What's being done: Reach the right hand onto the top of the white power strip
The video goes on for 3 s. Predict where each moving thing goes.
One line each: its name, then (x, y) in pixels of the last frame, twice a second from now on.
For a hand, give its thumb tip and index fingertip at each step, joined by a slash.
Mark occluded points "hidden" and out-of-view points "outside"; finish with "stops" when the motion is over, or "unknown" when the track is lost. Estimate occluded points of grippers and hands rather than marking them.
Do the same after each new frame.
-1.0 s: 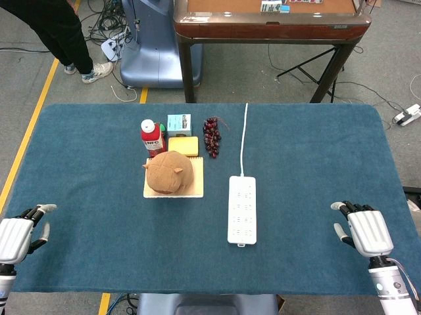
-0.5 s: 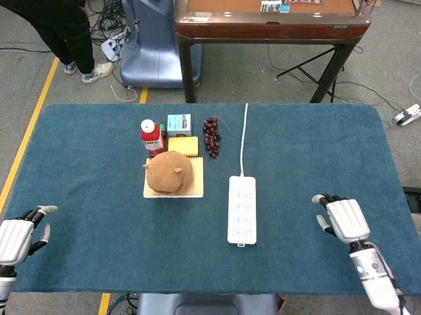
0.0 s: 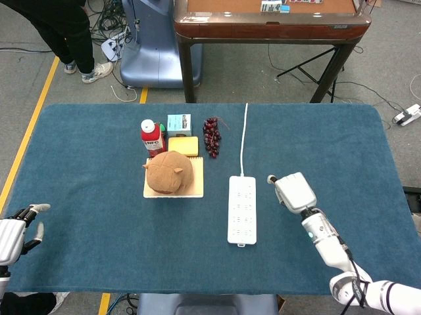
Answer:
right robot hand: (277, 191)/(269, 180) (252, 189)/(246, 179) (248, 189)/(243, 181) (247, 190)/(242, 182) (246, 190)/(242, 183) (253, 192)/(247, 184) (294, 198)/(287, 184)

